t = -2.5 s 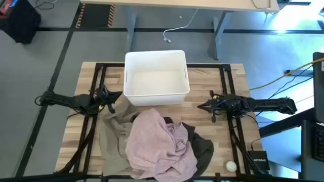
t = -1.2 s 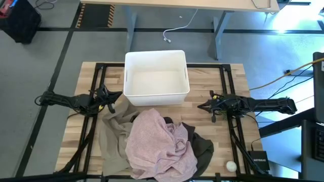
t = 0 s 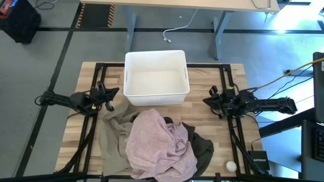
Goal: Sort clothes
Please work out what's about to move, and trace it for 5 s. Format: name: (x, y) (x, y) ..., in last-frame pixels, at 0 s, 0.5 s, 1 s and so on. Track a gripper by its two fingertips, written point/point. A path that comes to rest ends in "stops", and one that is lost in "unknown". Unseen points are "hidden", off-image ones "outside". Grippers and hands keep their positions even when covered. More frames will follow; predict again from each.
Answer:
pink towel: (160, 146) (160, 146) (160, 146) (160, 146) (160, 146) (160, 146) (159, 145) (163, 129) (178, 72) (184, 48) (178, 53)
robot's right gripper: (204, 102)/(204, 101) (203, 107)/(201, 104) (192, 131)/(187, 121) (189, 153)/(185, 143) (186, 157)/(183, 147) (172, 150)/(170, 140) (167, 133)/(167, 132) (168, 113)/(168, 113) (184, 42)/(184, 41) outside (154, 23)/(155, 23)

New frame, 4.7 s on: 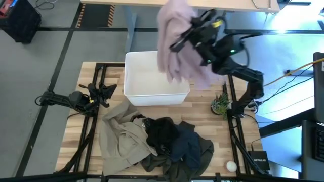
pink towel: (183, 47) (175, 58) (167, 69) (159, 81) (164, 85) (165, 83) (166, 81) (167, 76) stops
robot's right gripper: (176, 8)/(177, 8) (152, 28)/(152, 28) (165, 35)/(166, 35) (169, 48)/(175, 40) (178, 75)/(181, 65) (170, 98)/(170, 89) (165, 92)/(165, 91) (166, 46)/(166, 46) (166, 42)/(169, 38) (172, 95)/(172, 86) (165, 140)/(163, 132)

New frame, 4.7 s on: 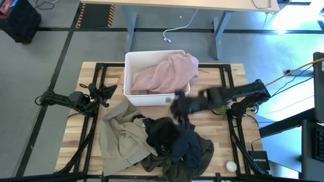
small black garment: (161, 134) (161, 134) (159, 129) (153, 97) (157, 69) (162, 76) (163, 88) stops
robot's right gripper: (171, 120)/(169, 111) (162, 137)/(160, 129) (156, 124)/(156, 124) (153, 73)/(153, 73) (160, 40)/(160, 39) (162, 63)/(166, 54) (170, 87)/(172, 76) (176, 125)/(174, 114) (178, 156)/(174, 146) (187, 156)/(184, 147) (186, 142)/(184, 134)

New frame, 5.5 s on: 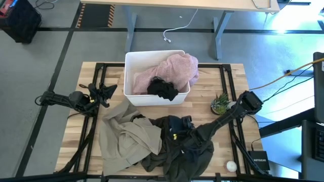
navy blue garment: (183, 138) (179, 113) (173, 86) (164, 61) (170, 83) (167, 85) stops
beige garment: (126, 138) (126, 138) (126, 138) (126, 138) (126, 138) (126, 138) (126, 138) (126, 138) (126, 133) (126, 126) (130, 112)
robot's right gripper: (182, 131)/(181, 128) (180, 117)/(180, 117) (173, 71)/(173, 70) (166, 52)/(170, 47) (176, 70)/(180, 62) (162, 109)/(161, 100) (149, 144)/(147, 135) (137, 151)/(135, 142) (141, 136)/(139, 131) (139, 123)/(139, 123) (144, 91)/(144, 91)

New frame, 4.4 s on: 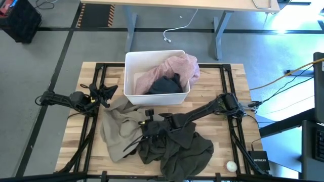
beige garment: (126, 128) (125, 120) (151, 82) (170, 53) (156, 64) (150, 75) (150, 75) (150, 75) (150, 75) (150, 75) hidden
black garment with white tag: (138, 131) (138, 131) (138, 131) (138, 131) (138, 131) (138, 131) (138, 131) (138, 131) (137, 125) (137, 113) (161, 61)
robot's right gripper: (140, 125)/(140, 125) (142, 101)/(142, 101) (166, 40)/(166, 40) (195, 2)/(195, 2) (157, 40)/(159, 37) (167, 73)/(170, 63) (155, 131)/(153, 121) (145, 138)/(143, 130) (144, 127)/(144, 126) (143, 90)/(143, 89) (176, 11)/(177, 10)

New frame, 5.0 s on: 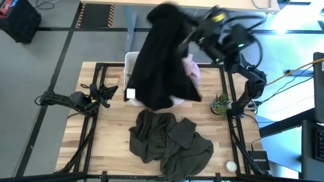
black garment with white tag: (161, 61) (164, 71) (166, 79) (166, 83) (166, 83) (168, 83) (167, 83) (164, 85) (162, 87) stops
robot's right gripper: (176, 11)/(177, 10) (161, 21)/(162, 20) (162, 58)/(165, 51) (180, 70)/(184, 62) (186, 76)/(189, 68) (197, 78)/(201, 72) (188, 82)/(192, 77) (179, 72)/(183, 66) (165, 79)/(168, 73) (171, 71)/(174, 64) (189, 95)/(191, 87)

